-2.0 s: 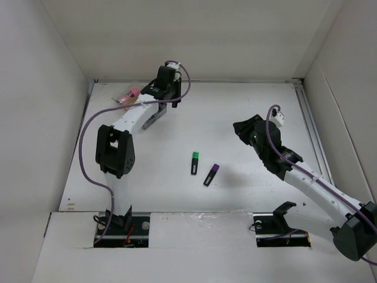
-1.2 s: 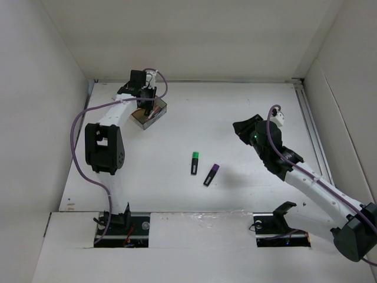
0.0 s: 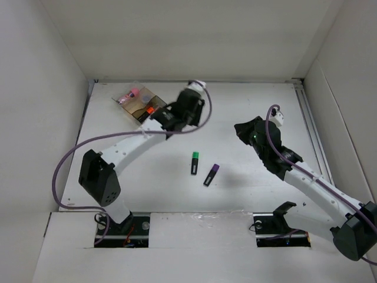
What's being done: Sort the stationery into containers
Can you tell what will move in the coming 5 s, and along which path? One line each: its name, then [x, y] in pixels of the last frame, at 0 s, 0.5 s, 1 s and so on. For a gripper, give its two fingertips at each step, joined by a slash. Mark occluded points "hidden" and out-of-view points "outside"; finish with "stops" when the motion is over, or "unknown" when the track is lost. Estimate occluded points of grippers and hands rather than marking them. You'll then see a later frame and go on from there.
green-capped black highlighter: [194, 163] hidden hidden hidden hidden [153, 113] stops
robot's left gripper: [189, 114]/[196, 116] [195, 167]/[206, 169] [192, 168]/[202, 169] [191, 164]/[195, 164] [159, 111]/[164, 110] [151, 116]/[156, 117] [149, 118]/[155, 119] [138, 107]/[148, 108] [189, 140]/[197, 142] [209, 174]/[220, 180] [211, 175]/[216, 177]
robot's right gripper: [236, 125]/[236, 125] [236, 121]/[241, 126] [236, 122]/[240, 126] [236, 122]/[239, 126] [236, 122]/[240, 126] [237, 121]/[241, 125] [237, 121]/[240, 125] [236, 122]/[240, 125] [240, 123]/[240, 123] [243, 120]/[246, 124] [243, 121]/[246, 124]

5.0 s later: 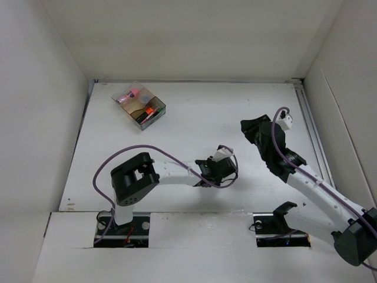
purple-capped black highlighter: hidden hidden hidden [154, 104] [151, 112] [152, 112] [152, 112] hidden hidden [152, 112] [153, 113]
robot's left gripper: [211, 175]/[216, 178] [201, 161]/[205, 163] [159, 104]/[164, 104] [149, 106]/[153, 106] [148, 112]/[154, 114] [146, 110]/[154, 112] [151, 103]/[152, 103] [155, 121]/[156, 121] [152, 118]/[153, 119] [148, 119]/[149, 119] [157, 107]/[158, 107]

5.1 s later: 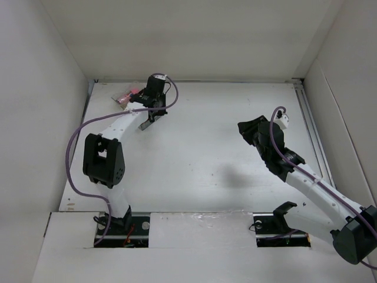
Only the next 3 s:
robot's left gripper: [160, 112]/[161, 112] [160, 120]/[161, 120] [151, 118]/[152, 118] [151, 118]/[152, 118] [134, 105]/[157, 99] [121, 144]/[139, 131] [122, 151]/[138, 136]
robot's right gripper: [240, 123]/[243, 126] [239, 123]/[242, 126] [239, 123]/[242, 126] [239, 123]/[242, 126] [236, 121]/[244, 129] [233, 121]/[244, 132] [232, 122]/[244, 133]

